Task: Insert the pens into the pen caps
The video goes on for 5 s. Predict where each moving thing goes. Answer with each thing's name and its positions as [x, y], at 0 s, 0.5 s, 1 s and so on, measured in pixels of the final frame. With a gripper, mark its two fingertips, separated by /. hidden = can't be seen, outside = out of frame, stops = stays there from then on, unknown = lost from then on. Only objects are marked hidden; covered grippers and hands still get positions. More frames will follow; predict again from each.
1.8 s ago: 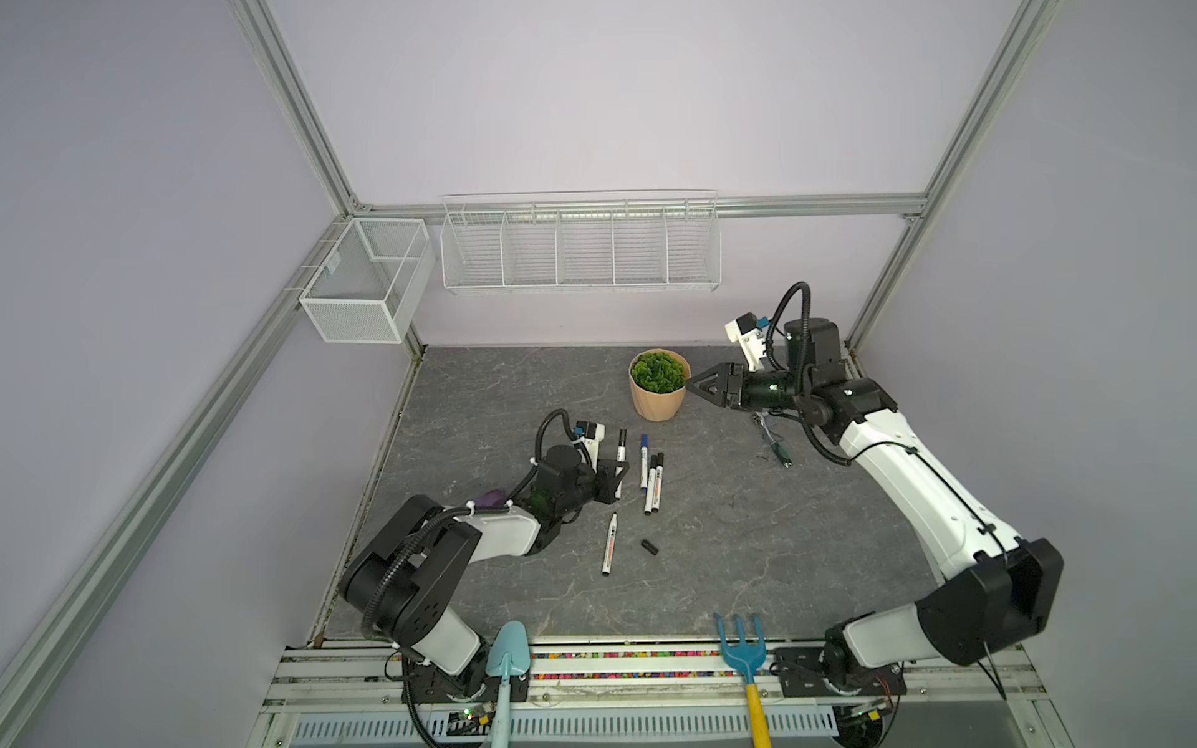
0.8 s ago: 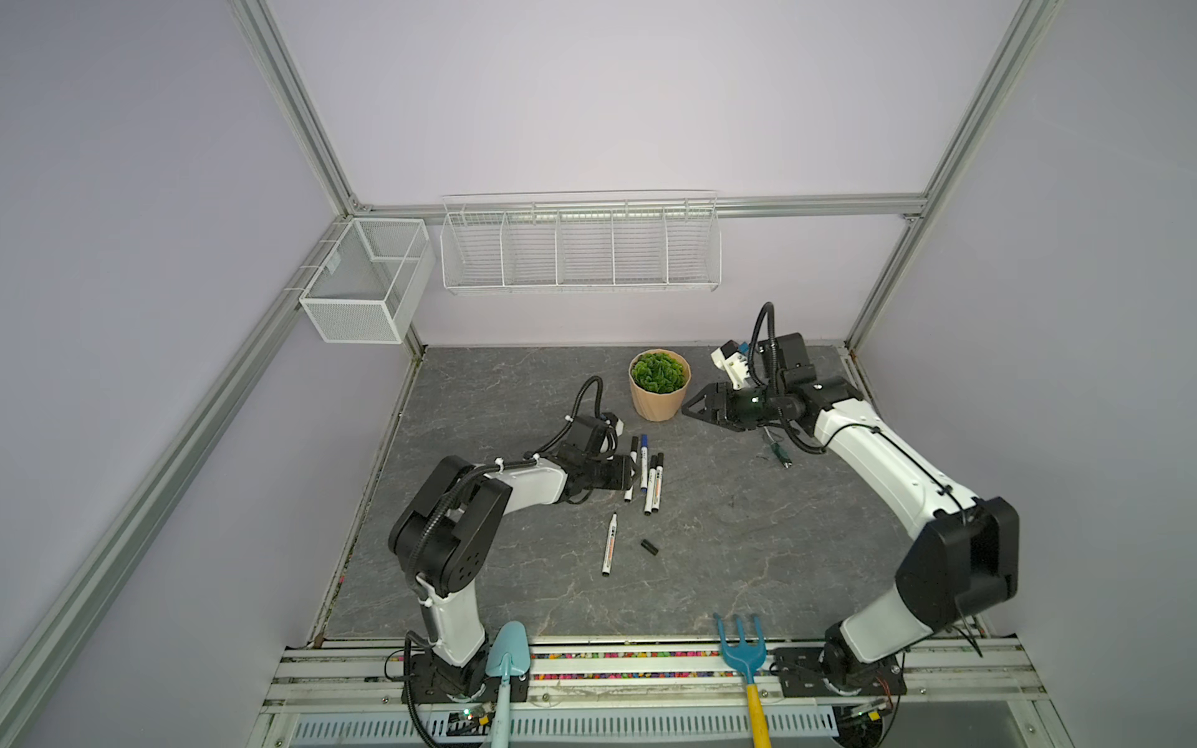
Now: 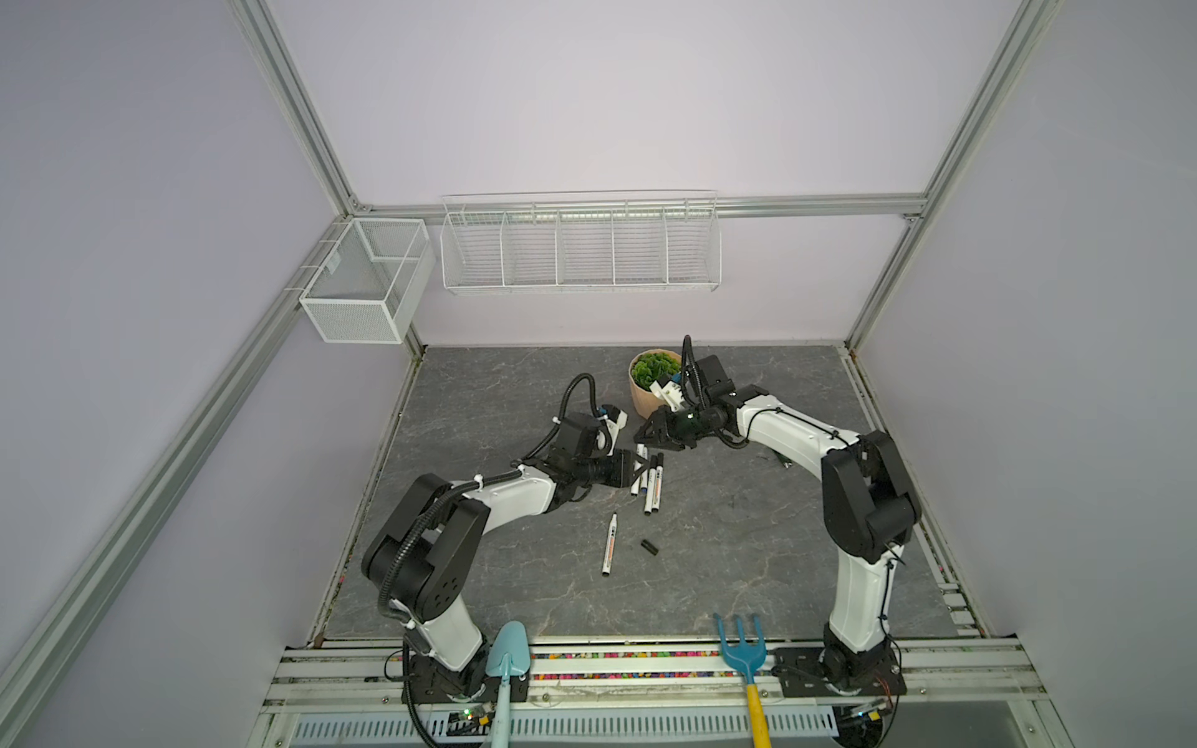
white marker with black cap: [640, 467] [653, 475] [666, 483] [662, 486] [662, 486] [662, 486] [662, 486] [662, 486] [662, 486] hidden hidden
white marker pen: [610, 544] [610, 544] [610, 544] [608, 544] [607, 535] [629, 489] [640, 446] [643, 443] [615, 445] [584, 442] [573, 441]
left gripper: [634, 466]/[645, 467] [621, 497]/[634, 497] [608, 528]/[622, 527] [600, 550]/[616, 548] [601, 536]/[616, 538] [624, 494]/[637, 498] [639, 467]/[652, 470] [641, 464]/[655, 468] [613, 462]/[625, 464] [584, 459]/[596, 458] [573, 460]/[586, 458]
right gripper: [634, 436]/[645, 445] [649, 446]/[659, 454] [664, 456]/[673, 462] [667, 456]/[676, 463] [668, 442]/[674, 448] [656, 446]/[661, 452] [652, 442]/[658, 448] [650, 436]/[655, 443] [650, 450]/[655, 458] [646, 511]/[658, 524] [647, 533]/[663, 548]

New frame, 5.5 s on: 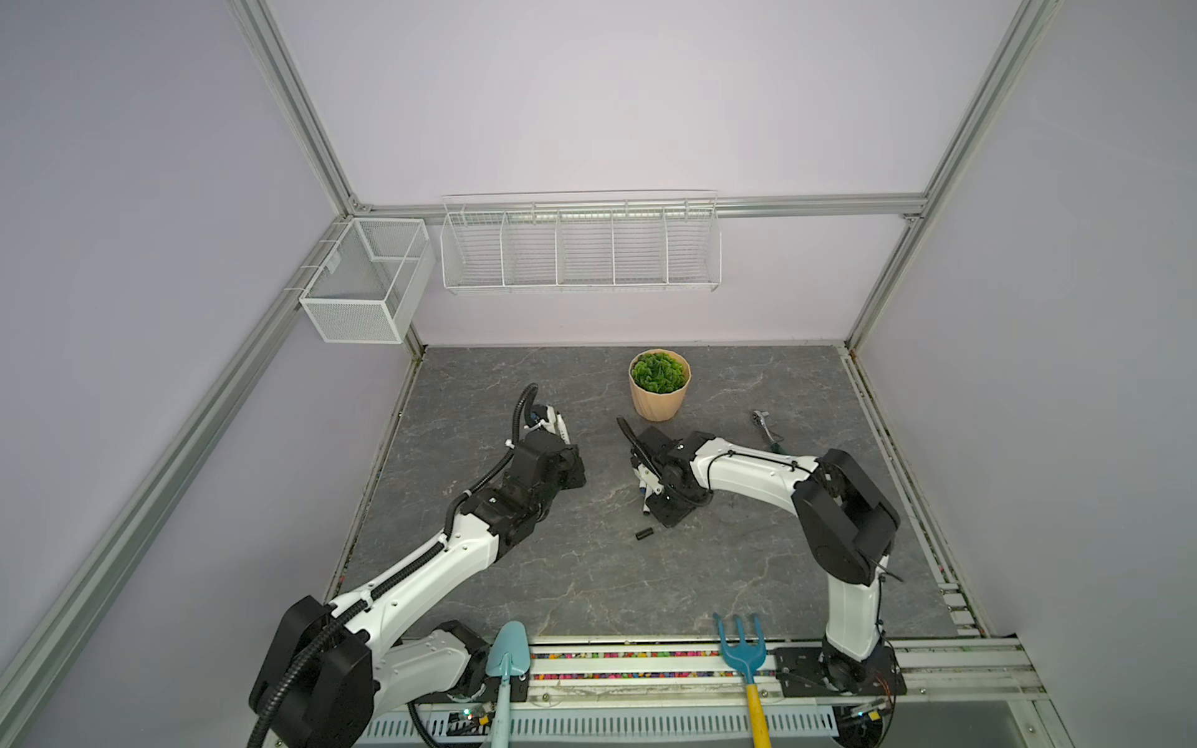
white marker pen: [567, 443] [567, 445] [557, 451] [553, 451] [549, 451] [547, 453] [549, 451] [550, 451] [550, 451] [536, 450] [518, 449]
black pen cap: [643, 533] [640, 529] hidden hidden hidden hidden hidden hidden [580, 451] hidden hidden
left gripper: [567, 462]/[580, 460] [567, 466]/[580, 464] [557, 471]/[570, 469] [553, 470]/[566, 468] [549, 470]/[562, 468] [547, 471]/[560, 469] [549, 470]/[562, 468] [550, 469]/[563, 467] [550, 469]/[563, 467] [537, 469]/[550, 466] [521, 468]/[534, 464]
right gripper: [653, 514]/[668, 525] [636, 533]/[653, 552] [623, 514]/[636, 533] [612, 492]/[624, 510] [604, 471]/[616, 488] [599, 453]/[612, 469] [596, 440]/[609, 457] [597, 448]/[610, 465] [591, 440]/[602, 454] [571, 442]/[583, 457] [549, 448]/[562, 466]

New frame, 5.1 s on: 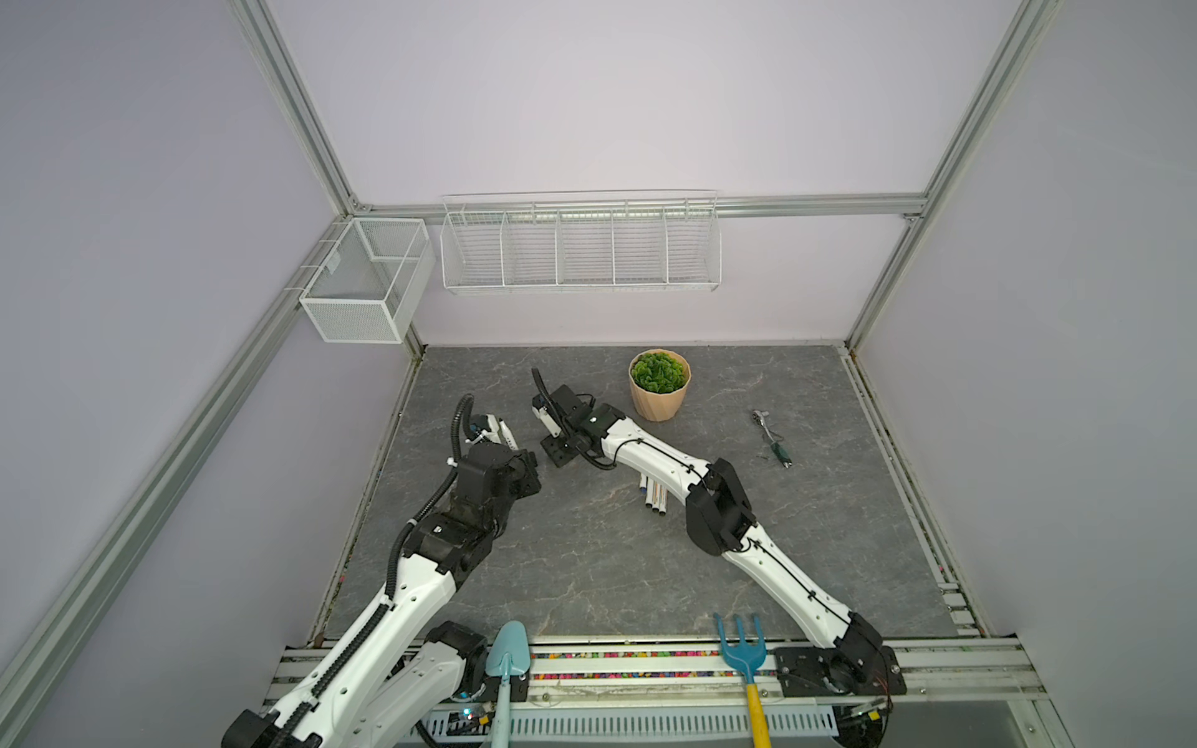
white marker pen: [514, 449] [494, 459] [474, 470] [454, 476] [447, 467] [478, 460] [511, 458] [543, 458] [549, 462] [549, 479] [550, 498]
black pen cap: hidden hidden hidden [483, 483] [490, 476] [504, 472] [534, 479] [568, 490] [585, 515] [591, 540] [593, 546]
left gripper: [518, 467]/[531, 464] [499, 477]/[512, 471] [479, 486]/[492, 478] [459, 491]/[472, 482] [452, 481]/[465, 473] [482, 474]/[495, 467] [514, 472]/[527, 466] [544, 472]/[557, 466] [548, 475]/[561, 470] [546, 491]/[560, 488] [546, 508]/[560, 505]
right gripper: [544, 449]/[557, 467] [558, 442]/[570, 457] [571, 435]/[583, 447] [584, 428]/[595, 439] [593, 426]/[604, 438] [596, 420]/[606, 430] [597, 431]/[608, 440] [598, 446]/[611, 456] [598, 497]/[611, 510] [596, 538]/[610, 552] [590, 534]/[606, 547]

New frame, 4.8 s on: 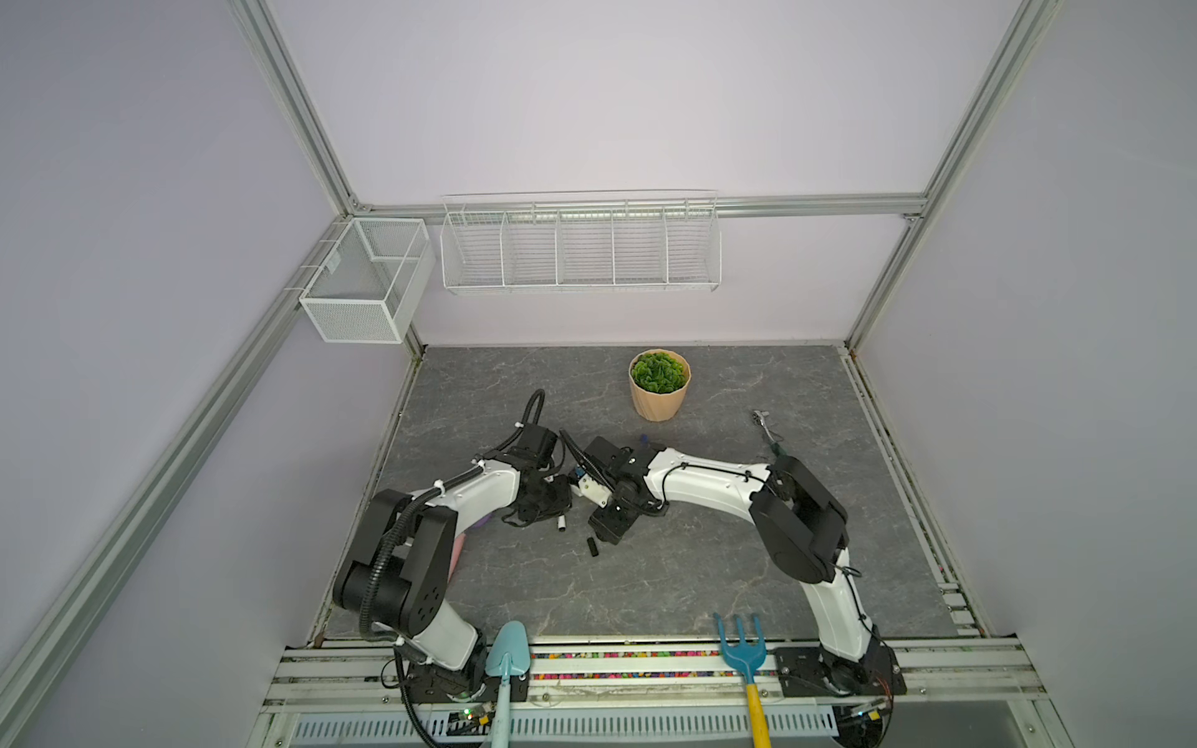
white marker pen: [559, 499] [536, 495] [513, 491] [509, 488] [512, 488] [559, 487] [590, 477] [598, 467] stops
black pen cap: [593, 546] hidden hidden hidden hidden [598, 424] [596, 402] [600, 415] stops
left gripper: [554, 509]/[569, 507] [534, 506]/[547, 503] [515, 504]/[526, 498] [511, 503]/[523, 497] [514, 503]/[527, 497] [556, 496]/[569, 493] [586, 485]/[601, 483] [595, 477]/[608, 475] stops
right gripper: [595, 531]/[610, 544] [584, 539]/[600, 552] [573, 546]/[591, 559] [566, 542]/[585, 555] [565, 530]/[584, 543] [590, 444]/[597, 452] [595, 400]/[597, 408] [600, 415]/[602, 423] stops

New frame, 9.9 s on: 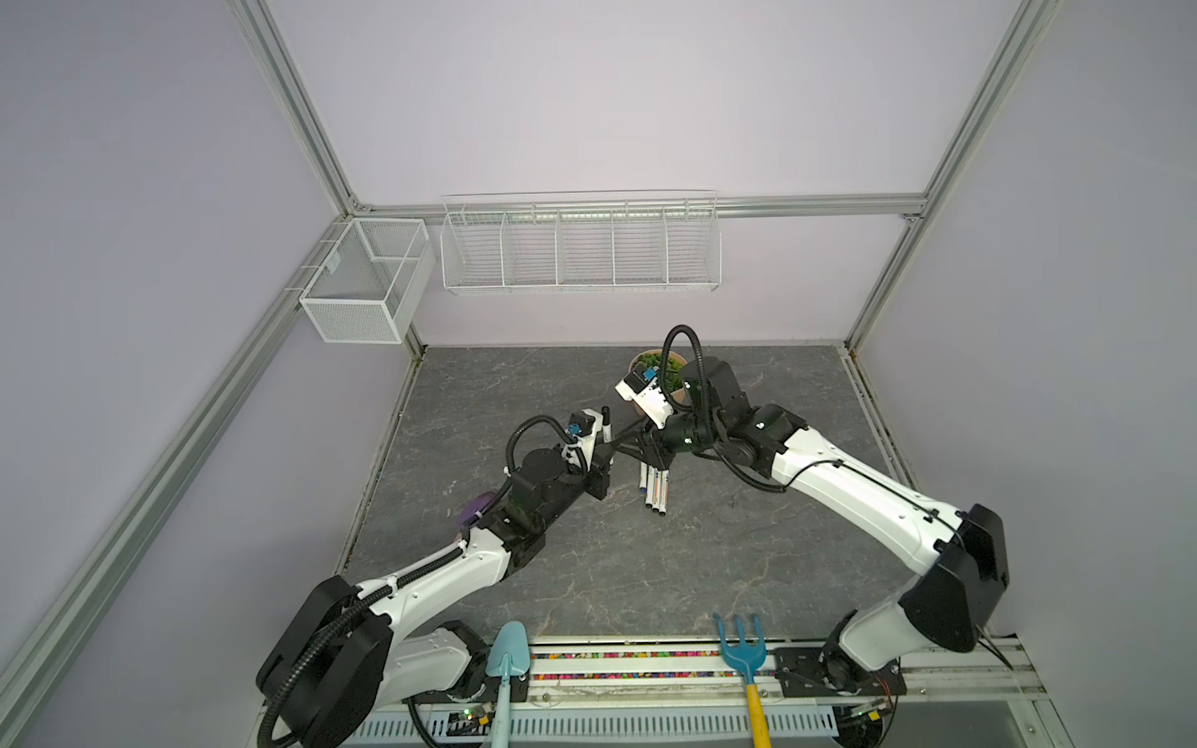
white marker pen: [606, 443] [608, 445] [611, 447] [612, 448] [613, 450] [616, 446] [614, 436] [613, 439] [634, 449] [634, 457] [625, 460]
black pen cap: [606, 415] [608, 418] [611, 420] [613, 423] [615, 423] [618, 420] [616, 411] [615, 412] [637, 422] [637, 431] [628, 434]
left gripper: [602, 449]/[615, 447] [605, 450]/[618, 449] [607, 452]/[620, 450] [608, 454]/[623, 452] [608, 457]/[623, 456] [611, 454]/[624, 453] [609, 444]/[623, 444] [608, 445]/[623, 445] [627, 456]/[641, 456] [628, 464]/[641, 463] [619, 466]/[630, 466]
right gripper: [612, 439]/[615, 447] [606, 426]/[613, 435] [600, 412]/[610, 423] [602, 411]/[613, 422] [605, 410]/[615, 419] [612, 407]/[620, 417] [610, 398]/[619, 413] [613, 400]/[622, 415] [636, 412]/[642, 424] [671, 396]/[677, 402] [685, 391]/[688, 396]

